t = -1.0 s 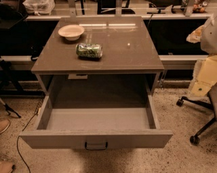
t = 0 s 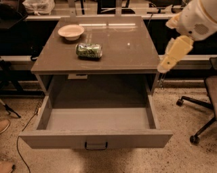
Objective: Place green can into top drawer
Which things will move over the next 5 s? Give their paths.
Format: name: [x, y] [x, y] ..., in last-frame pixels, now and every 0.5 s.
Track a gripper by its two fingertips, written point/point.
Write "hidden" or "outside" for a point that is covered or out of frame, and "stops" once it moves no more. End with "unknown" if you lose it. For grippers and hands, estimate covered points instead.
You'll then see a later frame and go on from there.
green can: [89, 51] [89, 51] [89, 51] [89, 51] [89, 51] [89, 51] [89, 51] [89, 51] [89, 51] [90, 50] [95, 52]
robot gripper with yellow fingers: [161, 71]/[160, 66] [136, 53]/[135, 49] [121, 48]/[119, 44] [115, 53]/[114, 48] [107, 59]/[107, 53] [102, 61]/[102, 52] [95, 62]/[95, 50] [90, 60]/[91, 48] [87, 57]/[89, 47] [89, 56]/[91, 47] [94, 57]/[96, 49]

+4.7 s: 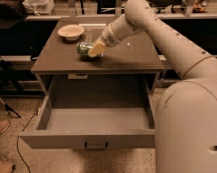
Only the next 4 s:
green can: [90, 50] [97, 53] [103, 55] [110, 62] [115, 84] [117, 97] [116, 101] [114, 100] [112, 99]
robot gripper with yellow fingers: [90, 55]/[91, 47] [96, 58]/[98, 50] [103, 60]/[104, 52] [110, 68]/[111, 59] [115, 90]/[115, 80] [116, 103]/[117, 94] [115, 106]/[116, 98] [113, 105]/[113, 97] [110, 103]/[111, 96]

